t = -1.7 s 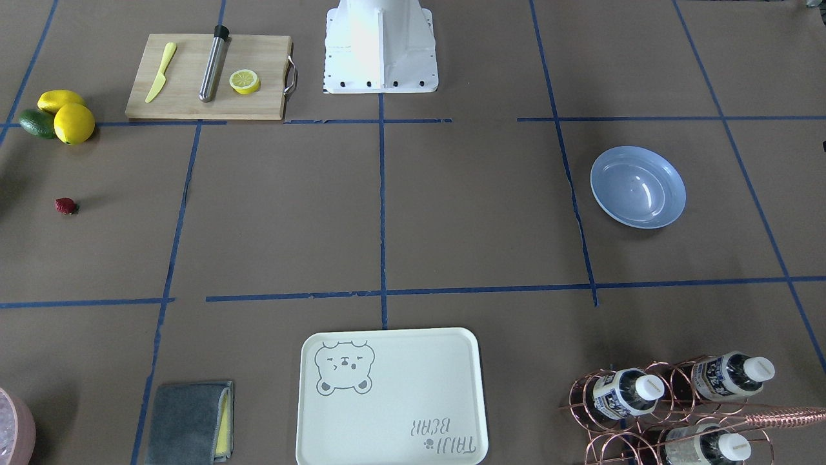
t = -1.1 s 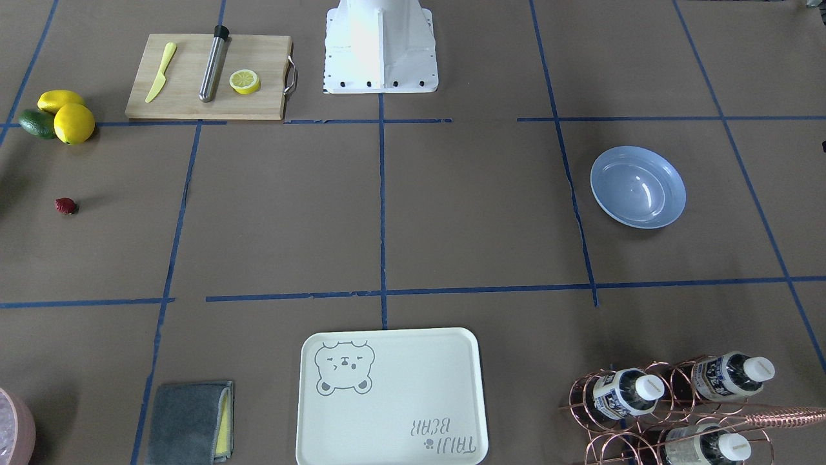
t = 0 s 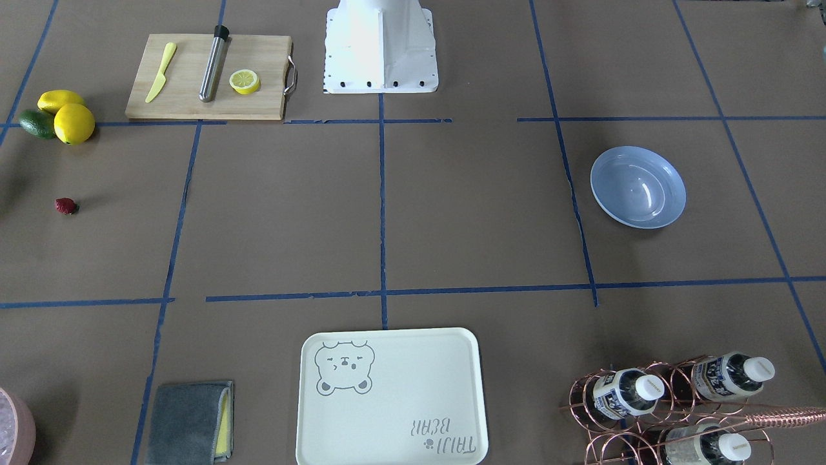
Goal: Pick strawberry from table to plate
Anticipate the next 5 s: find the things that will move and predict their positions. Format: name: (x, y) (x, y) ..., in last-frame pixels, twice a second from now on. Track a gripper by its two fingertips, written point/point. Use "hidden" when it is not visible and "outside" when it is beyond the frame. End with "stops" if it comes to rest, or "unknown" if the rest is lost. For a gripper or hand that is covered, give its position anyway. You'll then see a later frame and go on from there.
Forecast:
blue plate: (638, 187) (638, 187) (637, 187) (634, 186) (630, 184) (608, 180) (542, 177) (441, 189) (394, 191) (381, 191) (381, 191)
robot's left gripper: outside outside/(776, 199) (749, 215)/(716, 202) (708, 208)/(685, 199) (683, 204)/(671, 198) (655, 195)/(653, 194) (562, 199)/(560, 198) (448, 208)/(446, 208) (429, 205)/(425, 203) (464, 212)/(437, 200) (628, 228)/(577, 206)

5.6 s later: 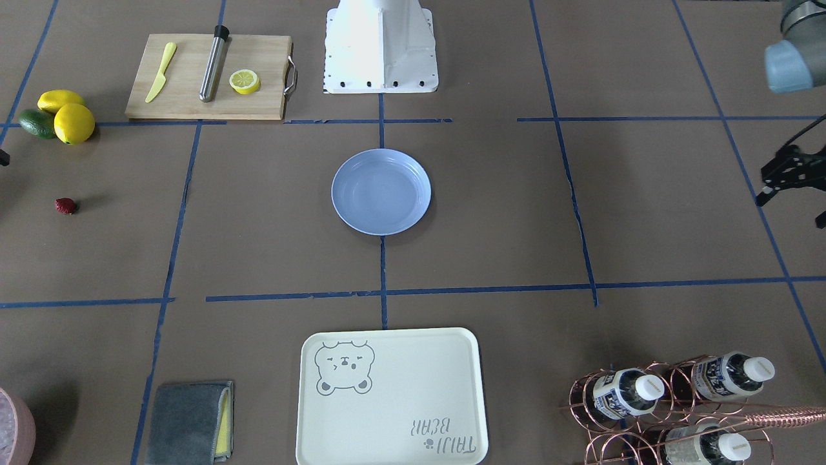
red strawberry: (66, 205) (66, 205) (66, 205) (66, 205) (66, 205) (72, 205) (114, 203) (227, 198) (341, 194) (371, 193) (383, 192)
robot's left gripper: outside/(805, 195) outside outside stops
robot's right gripper: (21, 158)/outside (50, 159)/outside (47, 173)/outside (76, 204)/(28, 218) (88, 204)/(45, 217) (87, 205)/(63, 212) (104, 209)/(88, 215) (220, 217)/(203, 222) (350, 201)/(334, 204) (392, 203)/(377, 204) (396, 201)/(379, 202)

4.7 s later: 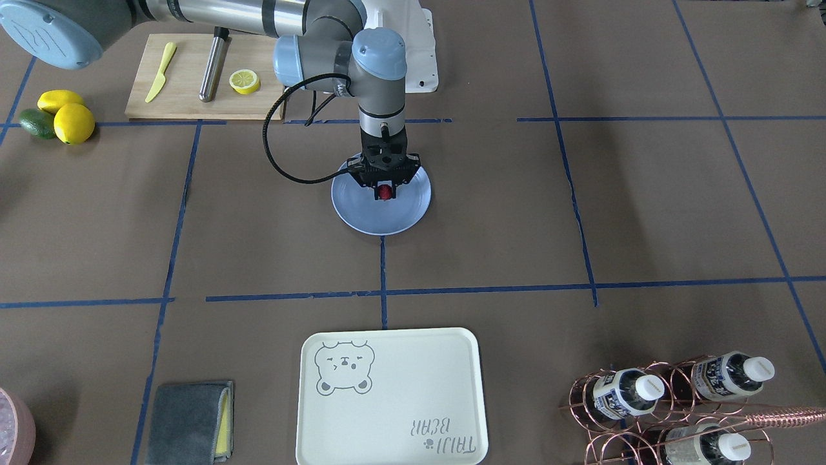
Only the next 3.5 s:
robot's right gripper: (395, 201)/(380, 202) (399, 202)/(368, 204) (363, 237)/(314, 239) (157, 281)/(93, 298) outside outside outside outside

